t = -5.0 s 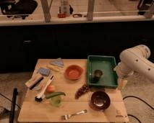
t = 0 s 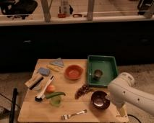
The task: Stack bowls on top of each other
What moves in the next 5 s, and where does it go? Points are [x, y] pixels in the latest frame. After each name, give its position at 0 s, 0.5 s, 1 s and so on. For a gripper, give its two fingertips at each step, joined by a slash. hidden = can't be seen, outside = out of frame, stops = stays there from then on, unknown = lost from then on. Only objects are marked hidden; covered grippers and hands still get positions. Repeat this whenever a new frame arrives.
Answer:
robot gripper: [106, 97]/[123, 116] [105, 98]/[122, 117] [104, 99]/[121, 117] [103, 100]/[120, 118] [102, 101]/[119, 118] [100, 102]/[118, 119] [99, 103]/[117, 119] [99, 103]/[117, 120] [99, 103]/[116, 120] [99, 103]/[115, 119] [100, 103]/[114, 118]

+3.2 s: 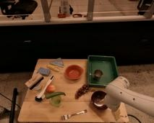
dark purple bowl: [101, 100] [101, 100] [101, 100] [101, 100] [101, 101] [102, 101] [102, 101] [101, 98] [99, 94] [98, 91] [96, 87]
robot gripper: [99, 103]/[117, 120] [99, 103]/[116, 120] [99, 103]/[116, 120] [100, 103]/[115, 119] [102, 104]/[112, 115] [104, 106]/[107, 109] [105, 106]/[107, 108] [104, 103]/[106, 105] [103, 99]/[105, 101] [101, 96]/[104, 98] [100, 92]/[102, 94]

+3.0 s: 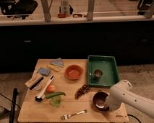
dark purple bowl: [102, 101] [101, 98] [99, 94] [98, 91] [96, 87] [95, 84] [93, 80] [92, 77] [90, 74] [89, 72] [87, 70]
robot gripper: [105, 106]/[107, 108] [104, 103]/[106, 105] [103, 99]/[105, 101] [101, 96]/[104, 98] [100, 92]/[102, 94] [99, 89]/[101, 91] [98, 85]/[100, 87] [97, 82]/[99, 83] [96, 79]/[98, 81] [94, 76]/[96, 78] [92, 74]/[94, 76]

